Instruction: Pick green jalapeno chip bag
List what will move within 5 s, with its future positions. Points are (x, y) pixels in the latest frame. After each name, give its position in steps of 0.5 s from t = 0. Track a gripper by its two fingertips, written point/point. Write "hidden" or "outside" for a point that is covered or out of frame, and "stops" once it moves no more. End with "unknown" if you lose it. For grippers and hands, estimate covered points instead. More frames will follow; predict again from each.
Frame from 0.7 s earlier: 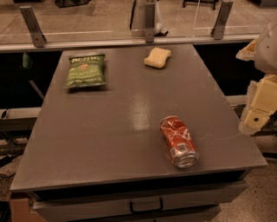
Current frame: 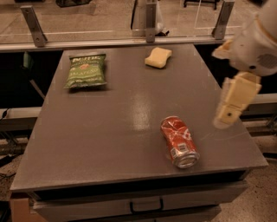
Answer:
green jalapeno chip bag: (86, 72) (86, 72) (86, 72) (86, 72) (86, 72) (86, 72) (86, 72) (85, 72) (84, 72) (88, 68) (87, 54)
robot gripper: (221, 124)/(213, 54) (183, 106)/(181, 43) (146, 88)/(149, 32) (133, 90)/(140, 35) (121, 91)/(132, 38) (98, 89)/(112, 46) (76, 88)/(92, 53) (75, 89)/(88, 58) (77, 86)/(88, 65) (84, 70)/(88, 64) (86, 53)/(89, 48)

